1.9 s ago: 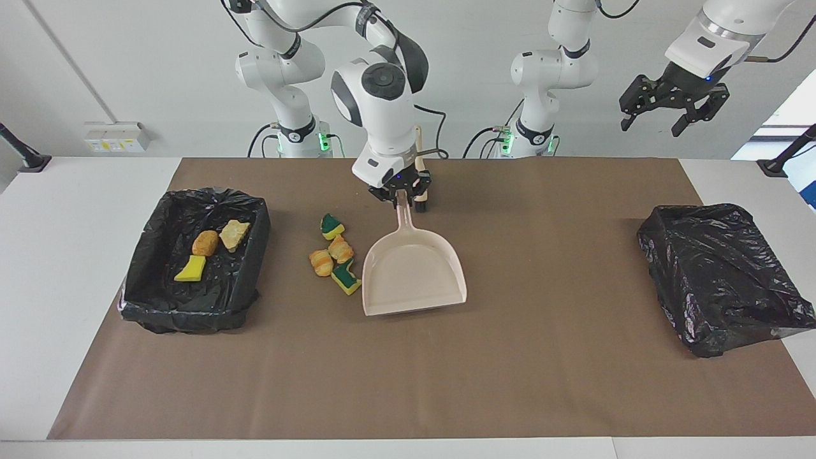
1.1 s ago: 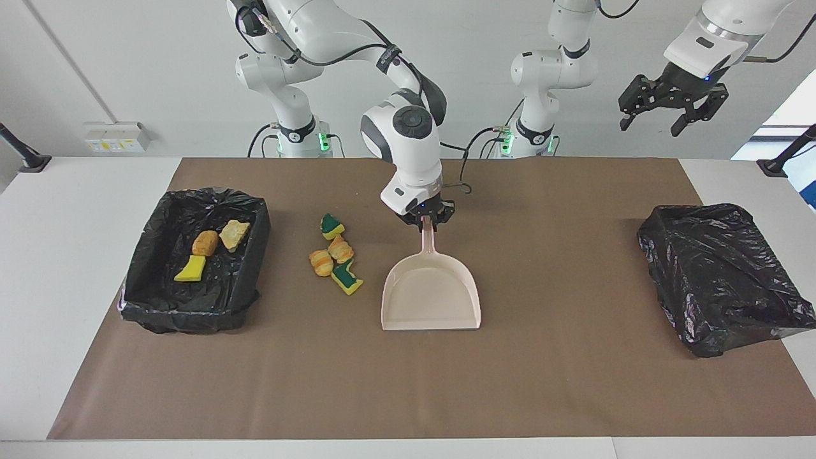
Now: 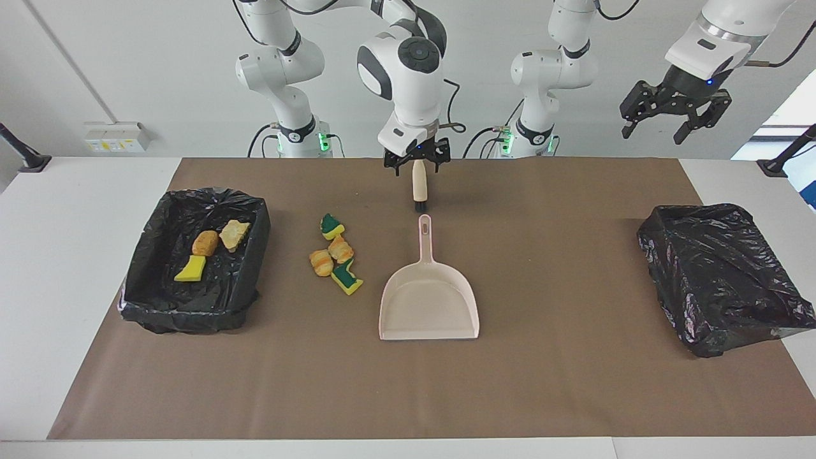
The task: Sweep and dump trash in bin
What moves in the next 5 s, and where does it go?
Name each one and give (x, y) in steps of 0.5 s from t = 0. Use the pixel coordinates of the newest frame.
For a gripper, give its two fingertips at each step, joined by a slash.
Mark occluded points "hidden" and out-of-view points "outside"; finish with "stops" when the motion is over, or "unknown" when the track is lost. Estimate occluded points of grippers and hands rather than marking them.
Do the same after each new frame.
pink dustpan: (428, 296) (428, 296) (428, 296) (428, 296) (428, 296) (428, 296) (434, 300) (456, 302) (452, 291) (445, 248) (447, 236)
beige hand brush: (420, 175) (420, 175) (420, 175) (420, 175) (420, 175) (420, 175) (361, 188) (293, 228) (306, 241) (356, 252) (326, 250)
green and yellow sponge: (345, 278) (345, 278) (345, 278) (345, 278) (345, 278) (345, 278) (345, 278) (345, 278) (352, 280) (392, 295) (393, 295)
croissant piece: (340, 249) (340, 249) (340, 249) (340, 249) (340, 249) (340, 249) (340, 249) (340, 249) (346, 248) (380, 241) (379, 241)
croissant piece: (321, 263) (321, 263) (321, 263) (321, 263) (321, 263) (321, 263) (321, 263) (321, 263) (330, 263) (383, 266) (386, 266)
robot's left gripper: (628, 135)/(677, 139) (584, 164)/(631, 171) (519, 203)/(562, 208) (444, 235)/(482, 239) (416, 248)/(452, 251) (410, 256)/(439, 257) (426, 262)/(438, 263) (470, 259)/(483, 265) (478, 248)/(487, 257) (478, 223)/(483, 233) (479, 215)/(483, 224)
robot's right gripper: (398, 175)/(434, 172) (400, 135)/(431, 131) (400, 139)/(429, 136) (406, 144)/(433, 141) (416, 144)/(424, 144) (410, 142)/(418, 142) (359, 150)/(369, 151) (287, 185)/(297, 185) (313, 207)/(323, 207) (366, 202)/(376, 202) (322, 201)/(332, 202)

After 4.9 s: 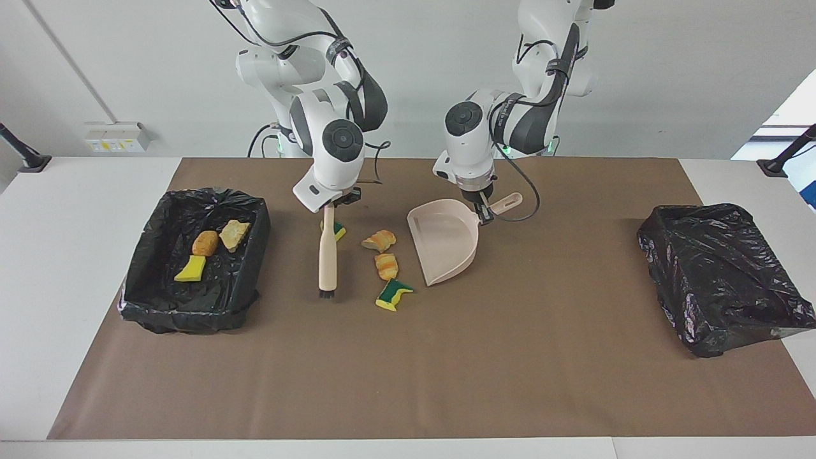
pink dustpan: (447, 236) (445, 236) (445, 236) (447, 238) (453, 243) (455, 243) (455, 241) (457, 238) (475, 237) (552, 229) (643, 231)
beige hand brush: (328, 254) (317, 223) (343, 222) (383, 224) (370, 249) (369, 275) (413, 243) (407, 228) (380, 205) (398, 196) (411, 199)
green and yellow sponge: (333, 231) (334, 231) (358, 229) (412, 229) (441, 230) (447, 232) (463, 230) (465, 228) (483, 226) (559, 216) (648, 217)
green and yellow sponge: (393, 295) (393, 295) (393, 295) (391, 296) (392, 296) (401, 287) (435, 253) (439, 246) (458, 242) (534, 233) (624, 235)
croissant piece: (379, 241) (379, 241) (384, 242) (422, 248) (450, 253) (453, 255) (457, 252) (464, 249) (481, 246) (559, 238) (653, 240)
croissant piece: (386, 266) (386, 266) (388, 267) (399, 270) (401, 270) (407, 263) (434, 232) (438, 224) (457, 219) (529, 209) (614, 213)
robot's left gripper: (480, 215)/(483, 224) (477, 215)/(480, 224) (477, 217)/(480, 226) (477, 217)/(481, 226) (486, 221)/(492, 230) (487, 220)/(492, 228) (489, 218)/(495, 226) (489, 217)/(494, 226) (506, 219)/(510, 229) (577, 206)/(582, 217) (687, 206)/(697, 215)
robot's right gripper: (325, 205)/(335, 206) (313, 179)/(322, 180) (365, 183)/(374, 182) (406, 171)/(415, 169) (340, 209)/(349, 207) (341, 239)/(350, 235) (394, 201)/(403, 197) (395, 184)/(404, 181) (376, 160)/(385, 159) (396, 150)/(405, 151) (412, 165)/(421, 165)

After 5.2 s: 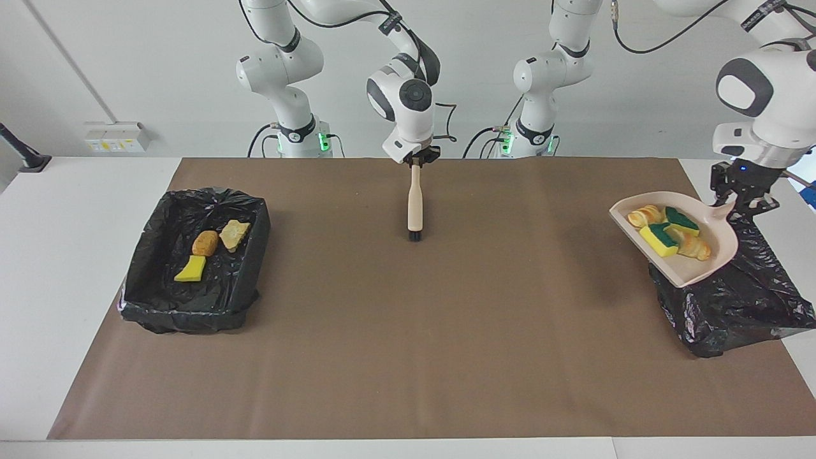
pink dustpan: (677, 235) (752, 235) (787, 234) (793, 219) (743, 222) (661, 244) (563, 272) (502, 300) (449, 329) (428, 332) (421, 330)
green and yellow sponge: (681, 221) (759, 221) (786, 222) (740, 237) (709, 245) stops
green and yellow sponge: (658, 238) (726, 238) (730, 238) (689, 233) hidden hidden (675, 231) stops
croissant piece: (689, 244) (761, 245) (761, 254) (732, 263) stops
croissant piece: (645, 217) (718, 215) (745, 217) (716, 224) (696, 227) stops
robot's left gripper: (721, 209)/(732, 219) outside outside outside outside (724, 207)/(734, 218) (595, 236)/(606, 245) (497, 252)/(509, 257) (435, 286)/(448, 286) (413, 288)/(426, 288) (413, 287)/(425, 287)
robot's right gripper: (412, 166)/(420, 166) (406, 170)/(415, 170) (404, 172)/(412, 172) (400, 173)/(422, 173) (375, 196)/(408, 197) (308, 200)/(348, 200) (215, 167)/(260, 169) (191, 159)/(236, 162) (194, 151)/(240, 152) (196, 145)/(242, 146) (188, 142)/(234, 144)

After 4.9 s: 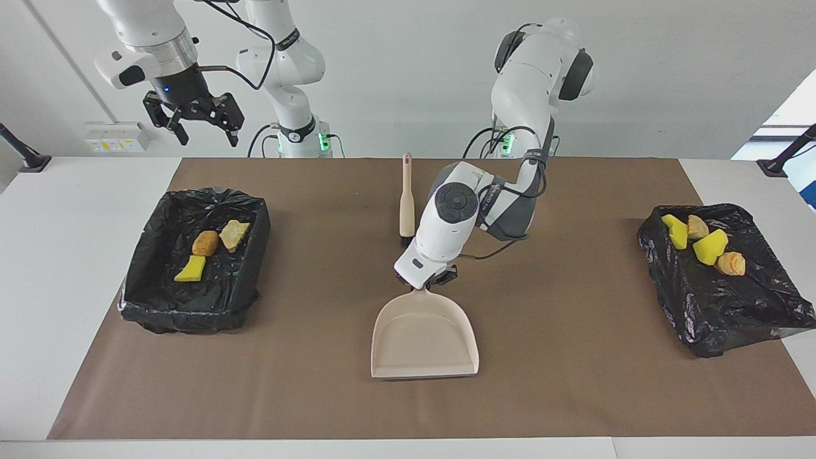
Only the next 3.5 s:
robot's left gripper: (413, 288)/(425, 288) (408, 283)/(420, 284) (414, 256)/(448, 258) (492, 231)/(532, 234) (586, 188)/(628, 192) (631, 141)/(679, 145) (633, 130)/(681, 135) (628, 135)/(675, 138)

